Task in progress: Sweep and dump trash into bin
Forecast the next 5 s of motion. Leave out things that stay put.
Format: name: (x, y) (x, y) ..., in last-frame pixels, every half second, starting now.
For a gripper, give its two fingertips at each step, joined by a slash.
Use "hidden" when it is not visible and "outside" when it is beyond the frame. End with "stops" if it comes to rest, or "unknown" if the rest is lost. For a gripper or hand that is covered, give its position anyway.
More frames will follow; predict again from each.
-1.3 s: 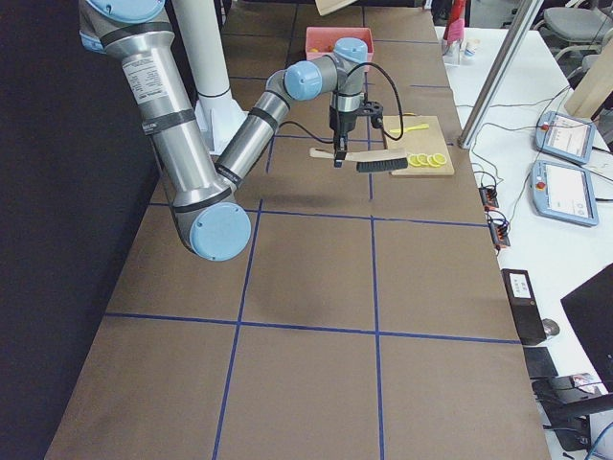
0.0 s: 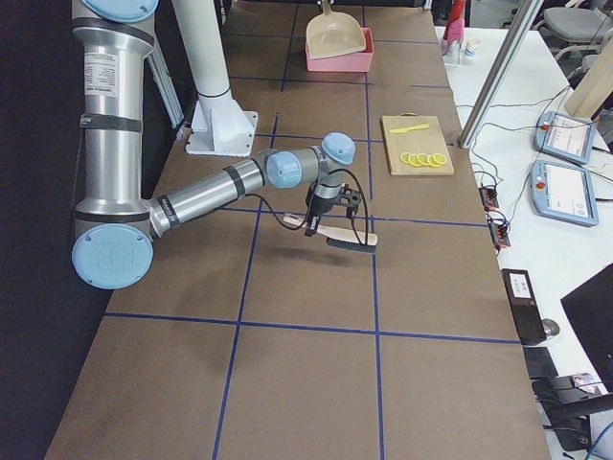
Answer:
hand brush with black bristles: (332, 234) (323, 245) (315, 254) (312, 255) (312, 255) stops
beige dustpan: (334, 34) (334, 44) (333, 52) (333, 53) (333, 54) (332, 64) (331, 76) (331, 87) (330, 98) (329, 107) (329, 107)
robot's left gripper: (328, 11)/(321, 11) (329, 22)/(322, 23) (330, 29)/(322, 29) (330, 31)/(322, 31) (330, 31)/(323, 32) (332, 40)/(324, 40) (329, 57)/(322, 57) (328, 74)/(321, 73) (333, 86)/(326, 85) (339, 88)/(325, 87) (341, 85)/(322, 85)
robot's right gripper: (309, 228)/(308, 234) (300, 238)/(299, 244) (293, 246)/(292, 252) (290, 249)/(288, 255) (294, 240)/(288, 259) (300, 236)/(294, 257) (319, 232)/(312, 256) (335, 230)/(328, 256) (339, 228)/(333, 255) stops

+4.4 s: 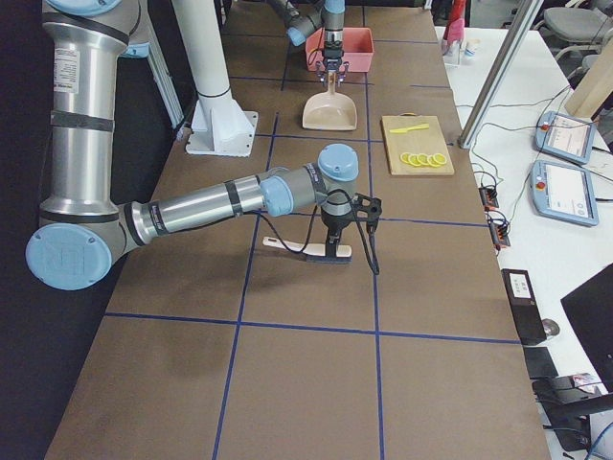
robot's left gripper: (338, 88)/(328, 87) (341, 86)/(322, 86) (347, 70)/(327, 71) (360, 23)/(342, 28) outside outside outside/(347, 3) outside/(346, 5) outside/(344, 1) stops
robot's right gripper: (339, 227)/(333, 255) (339, 228)/(333, 255) (342, 230)/(337, 258) (337, 243)/(339, 273) (330, 253)/(335, 284) (333, 251)/(336, 283) (336, 252)/(336, 284) (336, 253)/(336, 285) (335, 255)/(335, 288) (329, 273)/(324, 306) (326, 285)/(320, 319)

